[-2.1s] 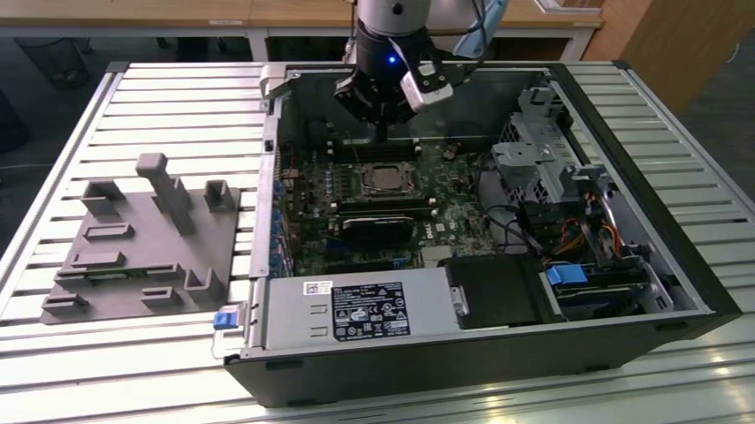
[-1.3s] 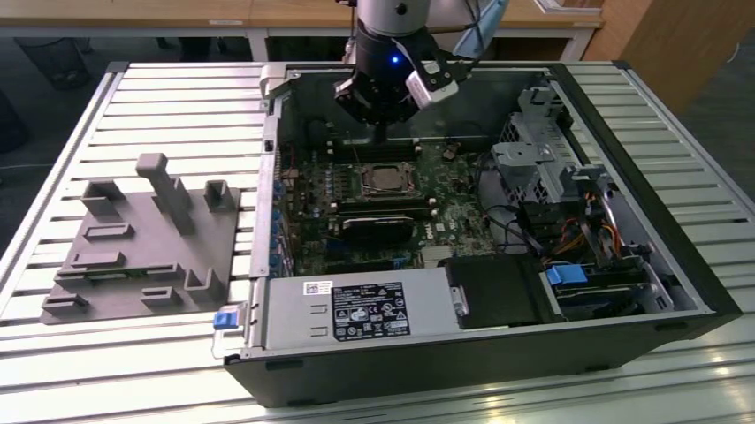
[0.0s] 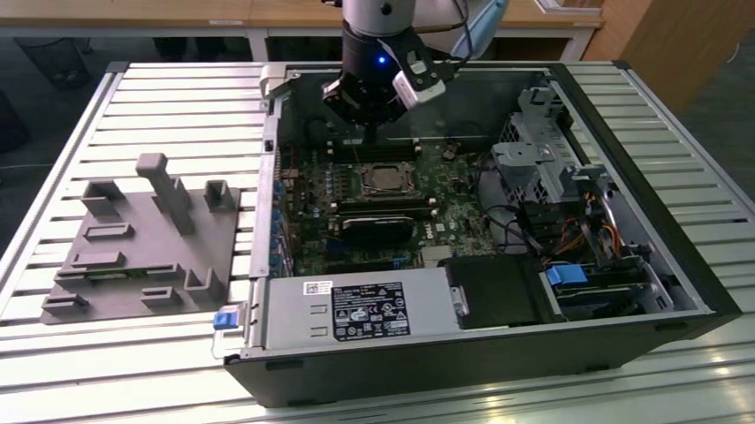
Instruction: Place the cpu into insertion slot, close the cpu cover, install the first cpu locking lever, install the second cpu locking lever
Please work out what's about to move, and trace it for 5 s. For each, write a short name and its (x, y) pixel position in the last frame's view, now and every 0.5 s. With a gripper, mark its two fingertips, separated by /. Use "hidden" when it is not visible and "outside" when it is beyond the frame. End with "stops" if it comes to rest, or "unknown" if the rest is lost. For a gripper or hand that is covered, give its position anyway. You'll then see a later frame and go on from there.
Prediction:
gripper: (370, 151)/(369, 151) (366, 151)/(365, 151) (361, 151)/(361, 151) (357, 151)/(356, 152) (352, 152)/(351, 152) (346, 152)/(345, 152) (340, 153)/(340, 153) (335, 153)/(335, 153) (328, 153)/(327, 153) stops

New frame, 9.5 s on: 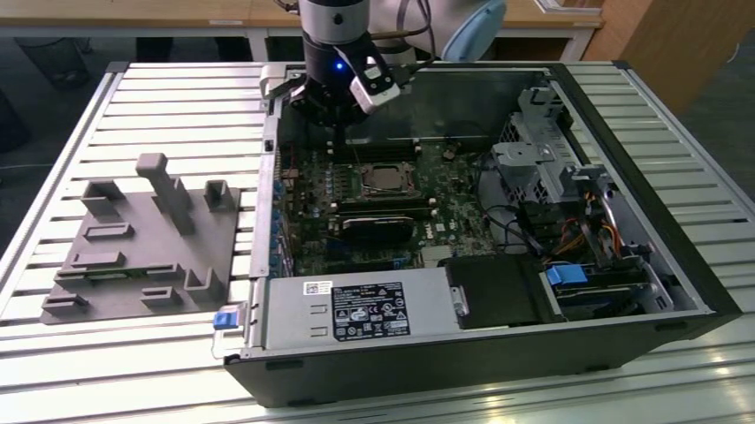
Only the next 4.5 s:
metal CPU locking lever: (355, 152) (355, 152) (356, 152) (356, 152) (358, 151) (362, 150) (367, 151) (376, 153) stops
gripper: (341, 151)/(340, 151) (341, 151)/(340, 151) (341, 151)/(341, 151) (344, 150)/(344, 150) (351, 150)/(351, 150) (357, 149)/(357, 150) (362, 150)/(361, 150) (365, 150)/(364, 150) stops

